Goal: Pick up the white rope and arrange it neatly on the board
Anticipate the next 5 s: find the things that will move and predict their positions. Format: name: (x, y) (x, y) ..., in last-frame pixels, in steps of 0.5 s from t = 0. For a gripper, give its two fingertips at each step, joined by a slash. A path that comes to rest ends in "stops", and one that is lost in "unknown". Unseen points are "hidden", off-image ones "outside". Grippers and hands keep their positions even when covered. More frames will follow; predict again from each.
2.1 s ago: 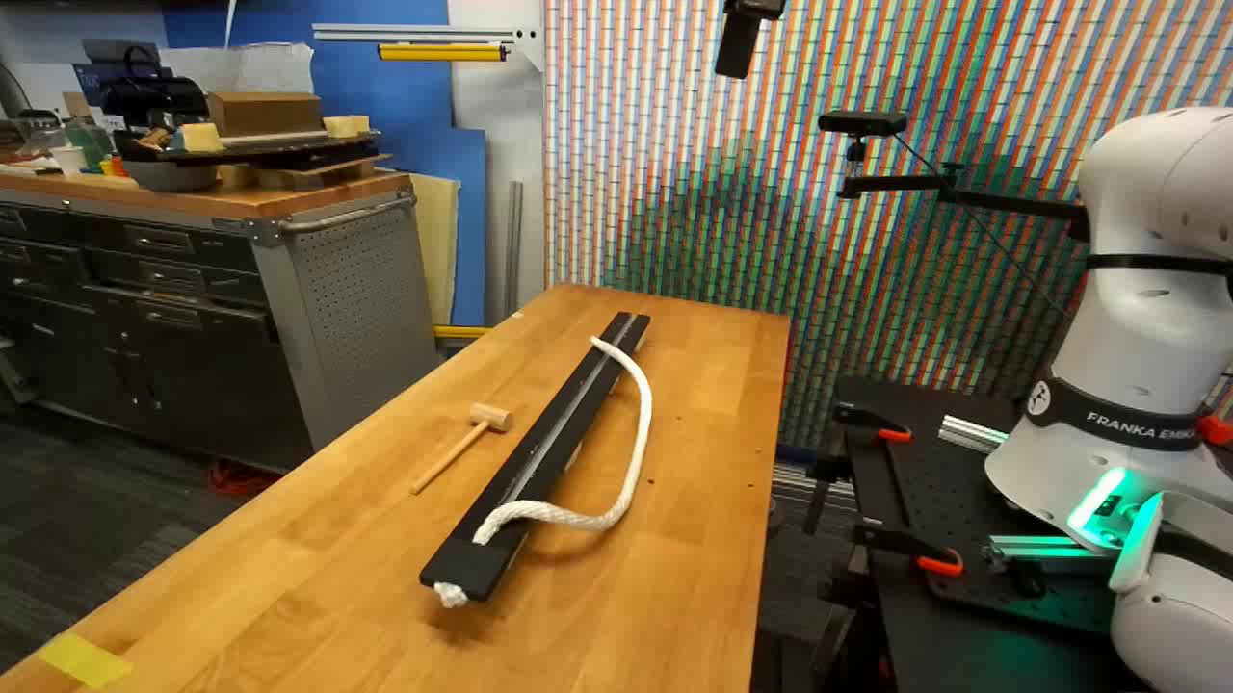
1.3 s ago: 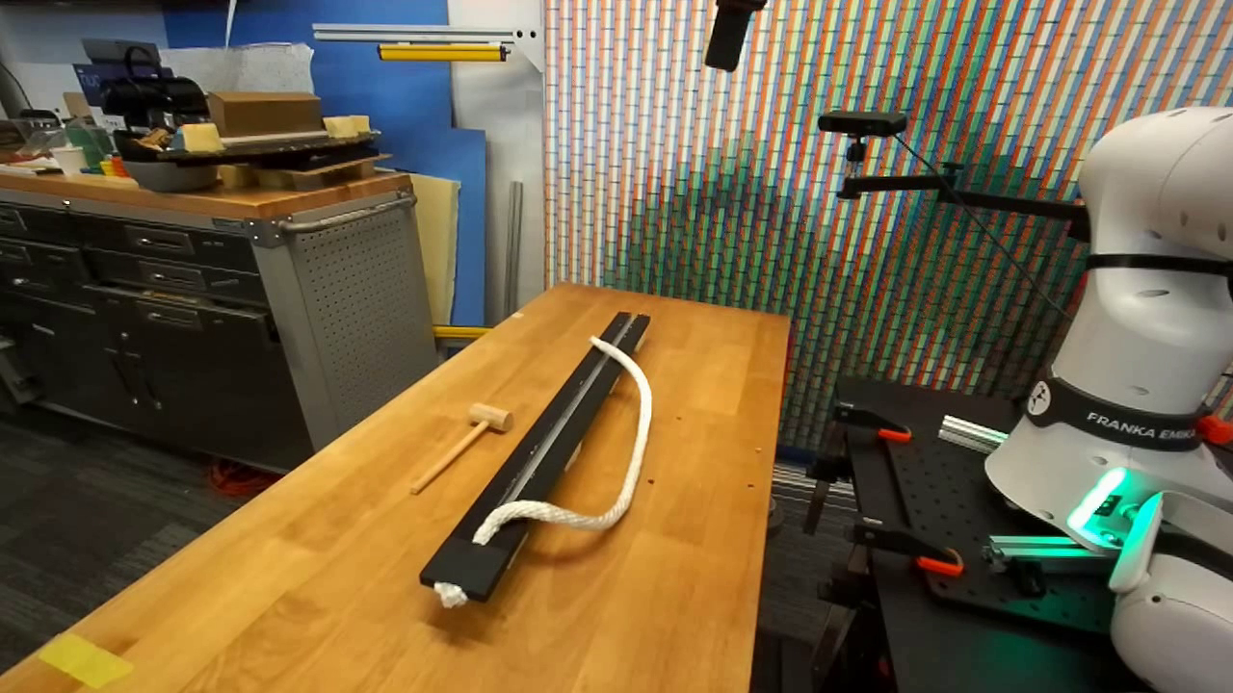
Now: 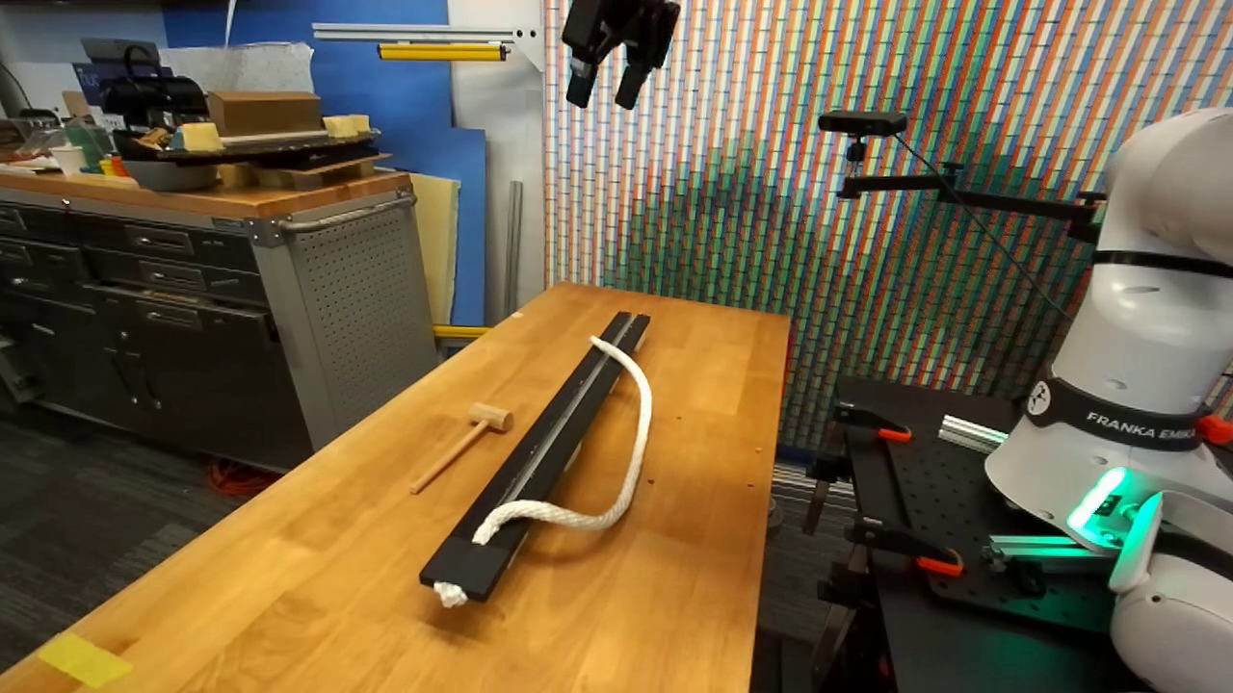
gripper: (621, 107)/(576, 105) (597, 124)/(550, 129) (570, 122)/(520, 127) (572, 115)/(522, 121) (590, 100)/(540, 110) (602, 168)/(558, 186) (613, 203)/(572, 217) (602, 224)/(562, 236) (596, 252)/(556, 264) (604, 270)/(565, 283) (605, 271)/(566, 284)

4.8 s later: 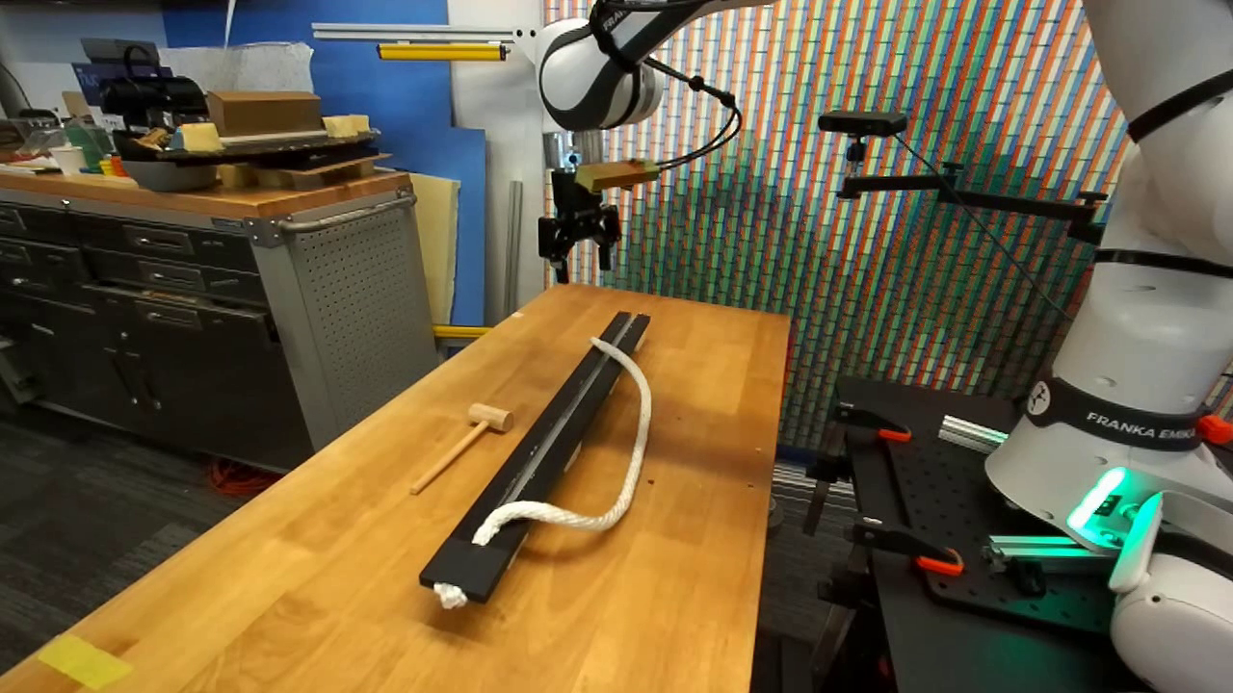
white rope: (584, 477) (584, 477) (584, 477) (584, 477) (584, 477) (583, 477) (582, 474) (578, 465) (573, 456) stops
gripper: (604, 270)/(565, 283) (609, 286)/(571, 301) (615, 317)/(579, 334) (619, 332)/(583, 350) (608, 343)/(589, 353) (600, 346)/(596, 348) (612, 339)/(608, 341) (617, 318)/(612, 320) (611, 291)/(606, 293) (620, 273)/(615, 275) (620, 274)/(615, 275)

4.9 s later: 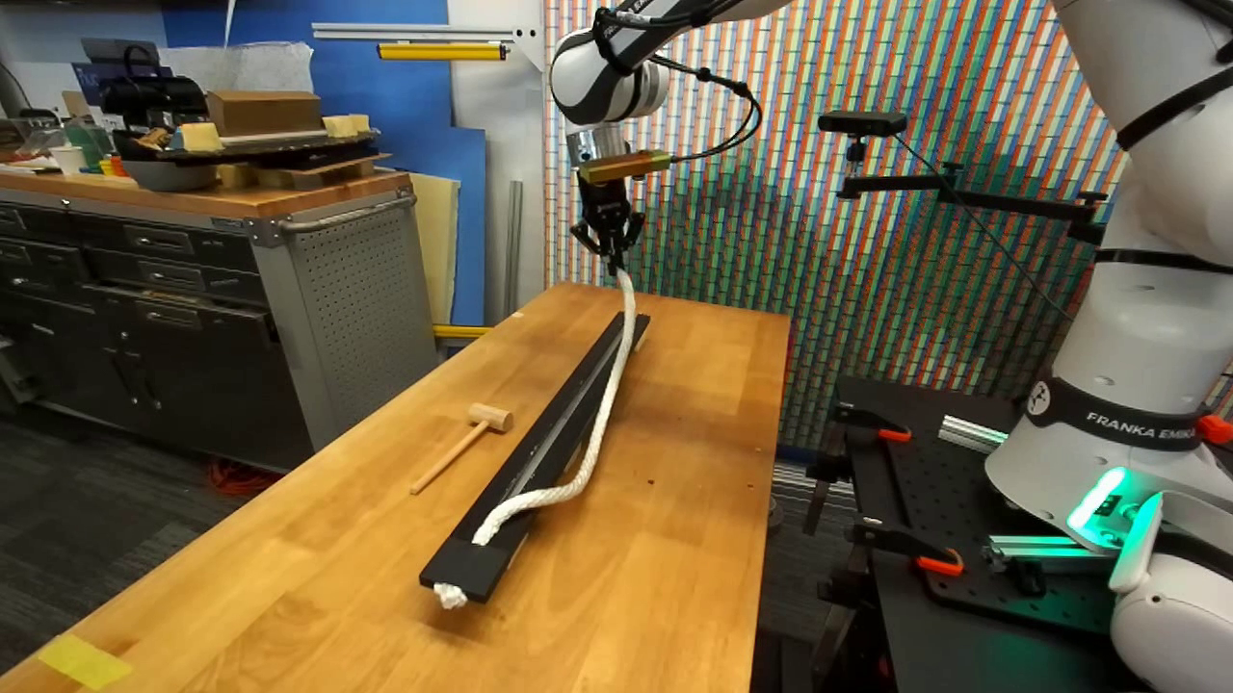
white rope: (570, 447) (570, 447) (562, 436) (553, 430) (547, 431) (547, 435) (547, 440) stops
gripper: (620, 274)/(615, 275) (620, 277)/(614, 278) (615, 261)/(610, 261) (613, 240)/(607, 240) (609, 259)/(604, 259) (615, 270)/(609, 270) (622, 283)/(617, 284) (628, 304)/(622, 304) (628, 309)/(623, 309) stops

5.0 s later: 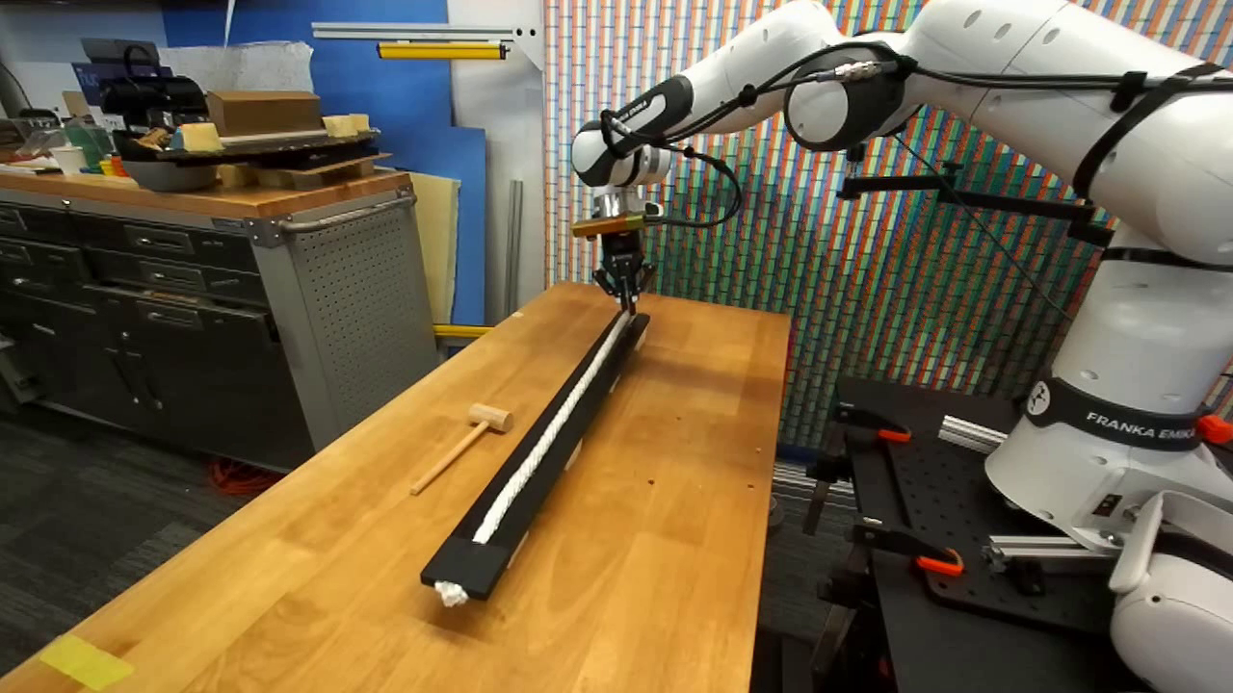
white rope: (543, 447) (538, 443) (539, 439) (545, 437) (547, 437) (547, 438) (547, 440) (547, 444) (552, 433) (561, 418) (561, 418)
long black grooved board: (539, 454) (536, 451) (537, 447) (543, 445) (545, 445) (545, 445) (545, 445) (543, 446) (548, 442) (557, 429) (557, 429)
gripper: (633, 314)/(628, 315) (627, 314)/(622, 314) (624, 313)/(620, 313) (628, 311)/(624, 311) (628, 307)/(624, 307) (634, 306)/(629, 306) (643, 314)/(638, 314) (628, 321)/(623, 320) (636, 303)/(631, 302) (644, 289)/(639, 288) (641, 289)/(637, 288)

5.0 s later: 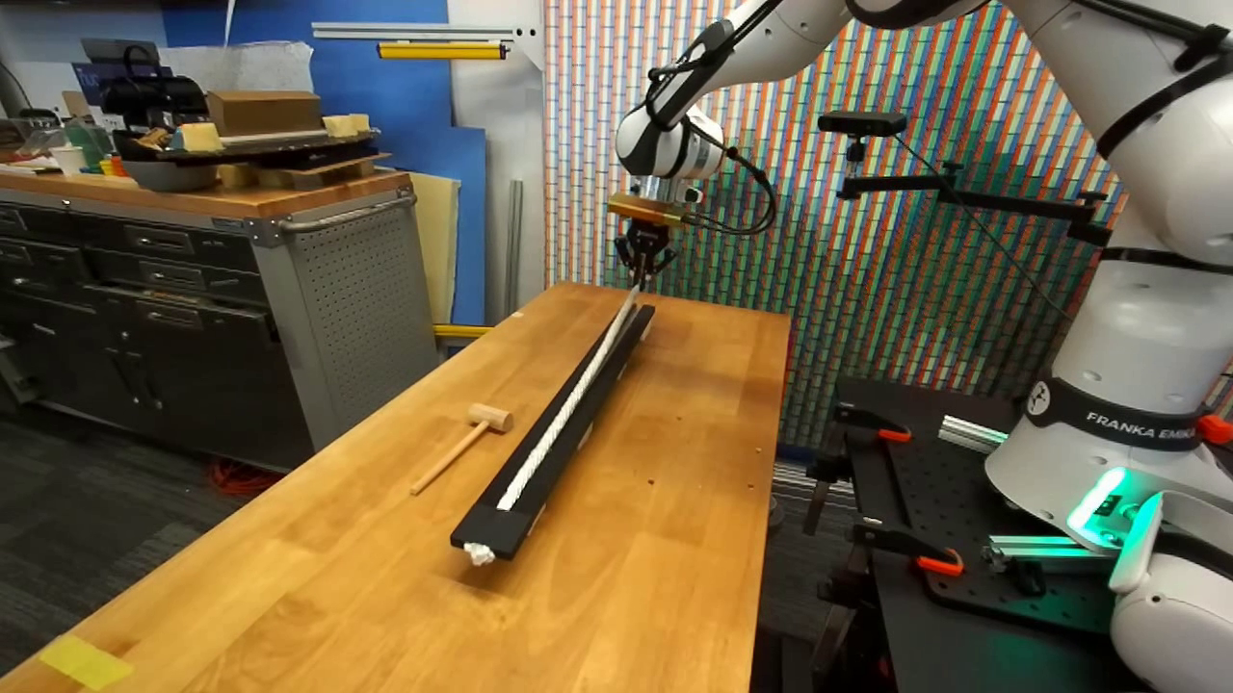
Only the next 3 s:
gripper: (641, 289)/(637, 288) (648, 288)/(630, 283) (661, 281)/(623, 271) (656, 272)/(617, 263) (654, 261)/(611, 257) (649, 251)/(604, 255) (642, 241)/(598, 250)

